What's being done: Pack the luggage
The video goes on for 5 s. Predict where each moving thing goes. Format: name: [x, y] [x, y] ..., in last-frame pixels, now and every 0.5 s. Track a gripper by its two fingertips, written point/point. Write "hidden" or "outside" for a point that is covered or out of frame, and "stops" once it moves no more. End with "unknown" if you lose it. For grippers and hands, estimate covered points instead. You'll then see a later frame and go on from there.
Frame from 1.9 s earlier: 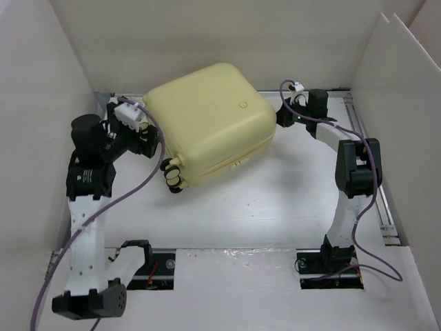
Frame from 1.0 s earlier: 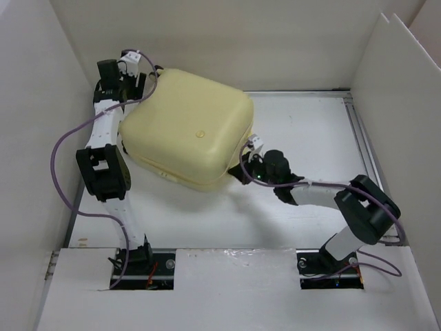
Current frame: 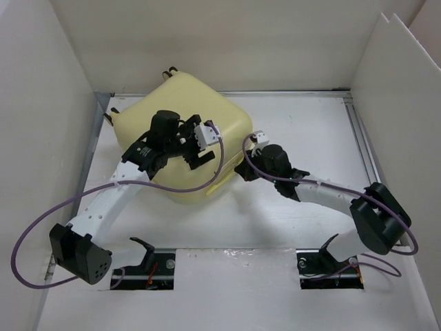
pale yellow hard-shell suitcase: [181, 136] [181, 136] [181, 136] [181, 136] [179, 135] [174, 133] [174, 133] [176, 134] [177, 136] [174, 143] [170, 150]
robot's left gripper: [202, 135]/[210, 157] [222, 148]/[226, 168] [235, 166]/[243, 184] [231, 169]/[240, 185] [226, 179]/[228, 183] [213, 188]/[213, 193] [213, 188]/[213, 193] [216, 190]/[216, 195] [214, 194]/[213, 199] [202, 201]/[201, 207] [203, 154]/[209, 182]
robot's right gripper: [236, 168]/[236, 168] [249, 155]/[249, 155] [251, 153]/[251, 153] [251, 153]/[251, 153] [252, 153]/[252, 153] [244, 157]/[244, 157] [245, 155]/[245, 155] [257, 144]/[257, 144] [279, 105]/[279, 105] [271, 137]/[280, 131] [244, 152]/[250, 146]

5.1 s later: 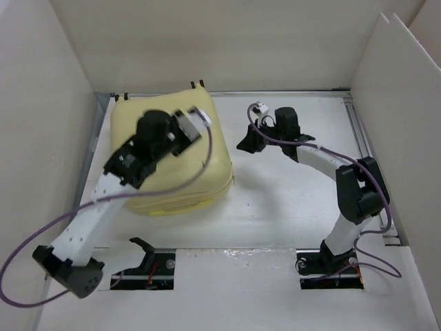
pale yellow hard-shell suitcase: [170, 150] [170, 150] [170, 150] [170, 150] [170, 149] [170, 147] [170, 147] [197, 134] [222, 122] [232, 118] [233, 118]
robot's left gripper: [181, 127]/[188, 137] [98, 135]/[116, 136] [117, 123]/[139, 126] [118, 122]/[139, 126] [126, 118]/[147, 124] [126, 117]/[147, 123] [85, 142]/[99, 139] [123, 150]/[134, 149] [169, 139]/[179, 140] [165, 142]/[179, 145] [103, 137]/[127, 131]
robot's right gripper: [237, 146]/[241, 143] [243, 172]/[248, 164] [231, 183]/[234, 173] [231, 182]/[231, 182] [233, 166]/[233, 166] [237, 159]/[237, 159] [234, 159]/[234, 159] [245, 160]/[245, 160] [280, 150]/[280, 150] [286, 146]/[303, 146] [355, 127]/[378, 143]

